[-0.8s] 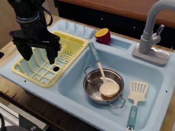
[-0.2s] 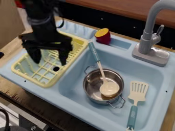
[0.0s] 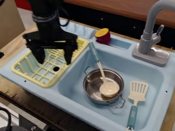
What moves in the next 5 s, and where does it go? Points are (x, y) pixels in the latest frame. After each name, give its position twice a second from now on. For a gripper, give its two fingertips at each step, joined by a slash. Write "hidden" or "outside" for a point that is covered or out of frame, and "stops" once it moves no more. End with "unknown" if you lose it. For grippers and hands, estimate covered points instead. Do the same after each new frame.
cream spatula with teal handle: (136, 104) (136, 104) (136, 104) (136, 104) (136, 104) (136, 104) (133, 104) (130, 103) (131, 101) (121, 92) (96, 70)
steel pot with two handles: (104, 86) (104, 86) (104, 86) (104, 86) (104, 86) (104, 86) (101, 87) (99, 87) stops
black robot gripper: (41, 63)/(68, 64) (69, 79)/(98, 79) (93, 94)/(122, 94) (110, 110)/(139, 110) (115, 117)/(143, 117) (119, 122)/(142, 123) (123, 124)/(138, 124) (122, 124)/(134, 125) (118, 123)/(131, 126) (105, 112)/(119, 116) (81, 87)/(95, 91)

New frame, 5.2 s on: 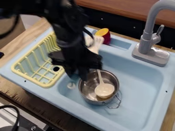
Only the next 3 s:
cream spatula with teal handle: (84, 60) (61, 50) (59, 44) (56, 52) (55, 55) stops
black robot gripper: (71, 77)/(84, 80) (50, 68)/(62, 70) (52, 62)/(63, 63) (50, 62)/(66, 60) (51, 63)/(72, 62) (54, 64)/(77, 64) (55, 65)/(81, 66)

